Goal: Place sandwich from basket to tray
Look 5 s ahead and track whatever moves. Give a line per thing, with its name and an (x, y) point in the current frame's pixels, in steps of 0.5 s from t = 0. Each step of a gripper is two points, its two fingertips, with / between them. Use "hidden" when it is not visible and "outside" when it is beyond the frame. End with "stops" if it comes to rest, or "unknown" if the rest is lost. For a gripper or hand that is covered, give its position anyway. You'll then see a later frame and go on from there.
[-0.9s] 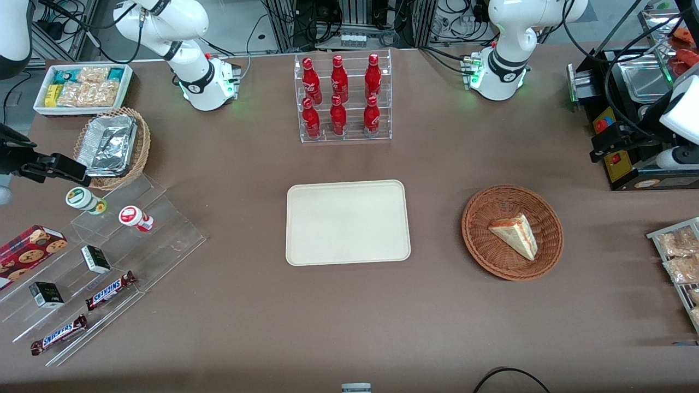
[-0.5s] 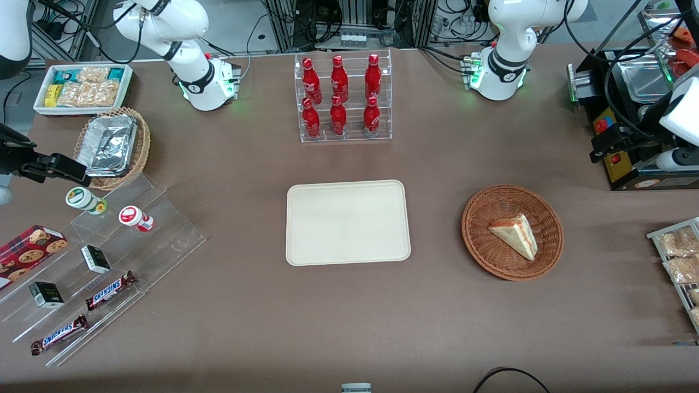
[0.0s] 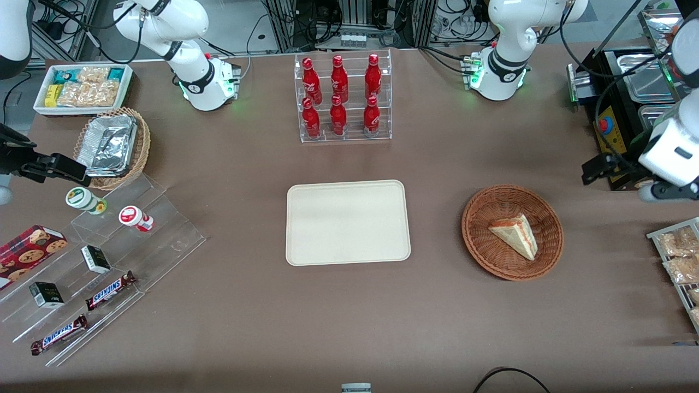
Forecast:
triangular sandwich: (517, 235) (517, 235) (517, 235) (517, 235) (517, 235) (517, 235) (517, 235) (517, 235) (517, 235) (517, 228) (513, 218)
gripper: (585, 181)/(629, 178) (559, 213)/(599, 211) (542, 225)/(575, 215) (533, 232)/(558, 215) (525, 232)/(547, 214) (516, 230)/(537, 212) (511, 234)/(532, 217) (509, 237)/(530, 220) (509, 237)/(525, 224) (516, 230)/(522, 224) (512, 212)/(517, 209)

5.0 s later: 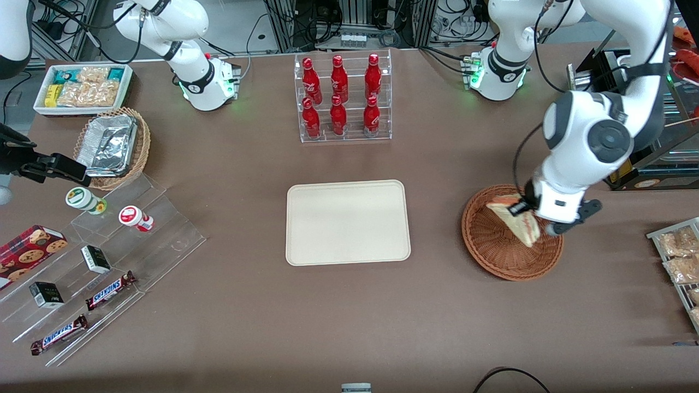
triangular sandwich: (517, 218) (442, 219) (380, 219) (348, 219) stops
gripper: (513, 213)/(518, 210) (435, 206)/(441, 205) (370, 202)/(376, 202) (345, 208)/(350, 209) (344, 213)/(348, 213) (341, 212)/(352, 213) (328, 212)/(358, 215) (347, 222)/(381, 217) (422, 220)/(458, 208) (513, 200)/(555, 194) (568, 173)/(614, 171)

